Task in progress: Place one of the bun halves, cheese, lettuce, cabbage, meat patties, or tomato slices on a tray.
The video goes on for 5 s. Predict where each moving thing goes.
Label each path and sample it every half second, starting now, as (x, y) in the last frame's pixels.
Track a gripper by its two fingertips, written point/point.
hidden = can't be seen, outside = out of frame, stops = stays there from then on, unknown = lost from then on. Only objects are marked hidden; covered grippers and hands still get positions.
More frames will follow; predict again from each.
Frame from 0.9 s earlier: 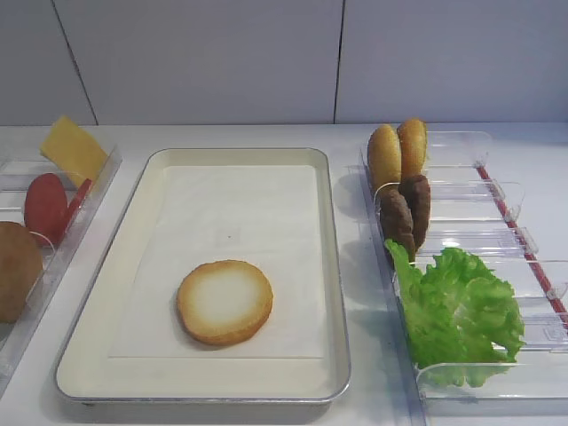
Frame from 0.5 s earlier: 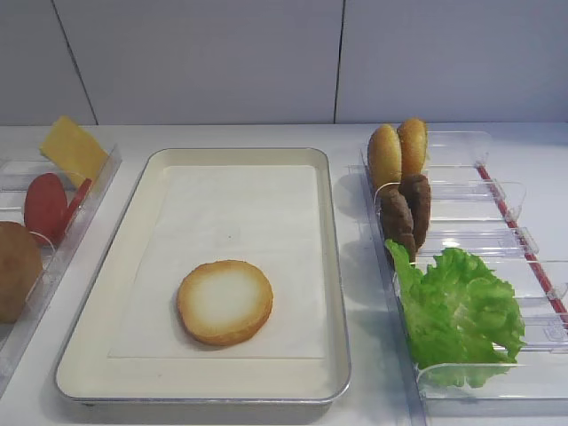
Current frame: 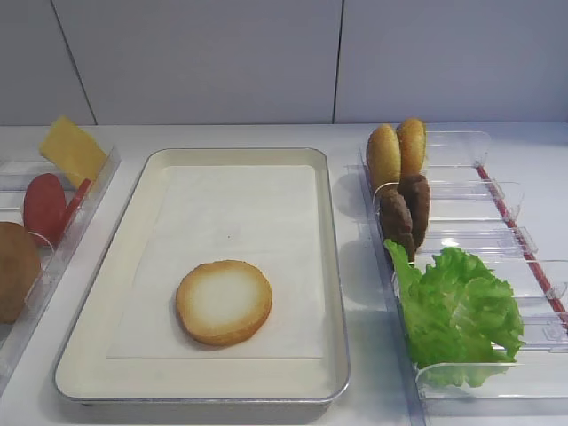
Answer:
green lettuce leaf: (422, 305) (422, 305) (410, 298) (398, 292) (266, 276) (188, 289) (207, 300) (219, 297) stops
robot's right gripper: outside (536, 209)/outside (414, 268)/(457, 255) (398, 282)/(405, 280) (228, 214)/(232, 214) (168, 248)/(171, 249) (221, 272)/(224, 272) (235, 271)/(240, 271) (222, 248)/(272, 238) (322, 184)/(369, 177) (425, 89)/(482, 80)

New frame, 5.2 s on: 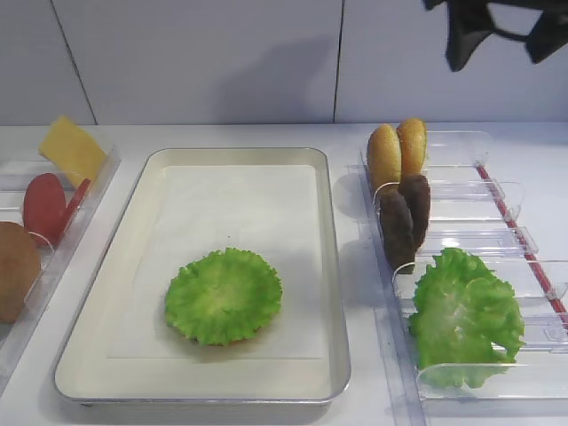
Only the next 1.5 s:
robot's right gripper: (477, 53)/(538, 45) outside outside outside

